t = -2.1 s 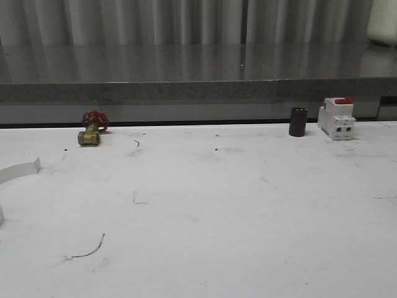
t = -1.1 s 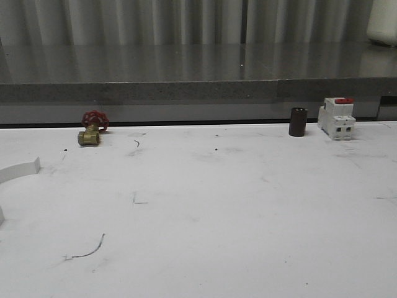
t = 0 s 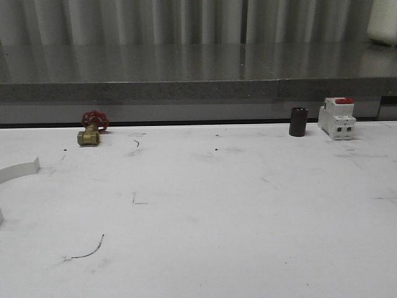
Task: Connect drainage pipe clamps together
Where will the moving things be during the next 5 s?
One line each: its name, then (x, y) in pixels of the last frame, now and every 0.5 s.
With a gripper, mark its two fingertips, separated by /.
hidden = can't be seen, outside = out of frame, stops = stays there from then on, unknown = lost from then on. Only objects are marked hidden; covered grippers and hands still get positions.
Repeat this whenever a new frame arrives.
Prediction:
white half-ring pipe clamp: (4, 189) (4, 189) (4, 189) (4, 189) (4, 189) (5, 189) (6, 190) (16, 186) (80, 166) (120, 180) (118, 187)
robot's left gripper: outside outside outside outside outside outside outside outside (62, 138)/(72, 138) (91, 161)/(102, 160) (92, 164)/(105, 162)

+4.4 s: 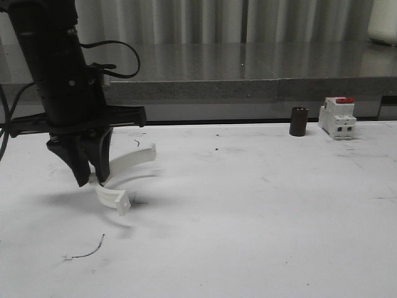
white half-ring pipe clamp: (120, 178) (119, 185) (117, 192) stops
robot's left gripper: (94, 162)/(105, 161) (91, 162)/(104, 161) (91, 173)/(106, 171) (84, 166)/(116, 163) (41, 68)/(55, 68) outside outside outside stops

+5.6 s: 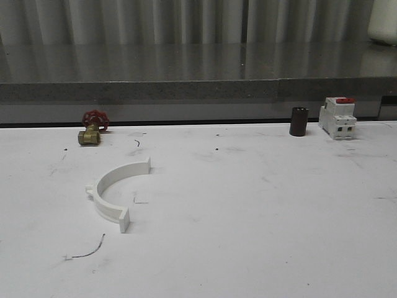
white half-ring pipe clamp: hidden hidden hidden hidden (213, 170) (197, 179) (181, 188) (170, 193) (167, 192) stops
robot's right gripper: outside outside outside (301, 140)/(319, 141) (208, 174)/(224, 174) (186, 184)/(202, 185) (187, 191)/(203, 192) (184, 192)/(200, 193) (181, 194)/(196, 196) (169, 192)/(201, 196) (172, 166)/(209, 170)

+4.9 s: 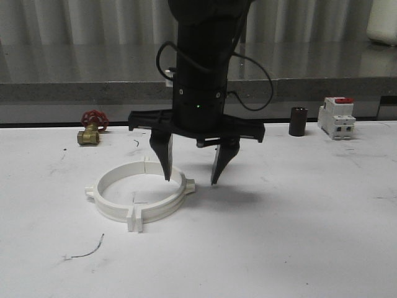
robot's right gripper: (172, 176)/(209, 181) (191, 120)/(201, 121) (348, 77)/(348, 77) outside outside outside outside outside outside outside outside

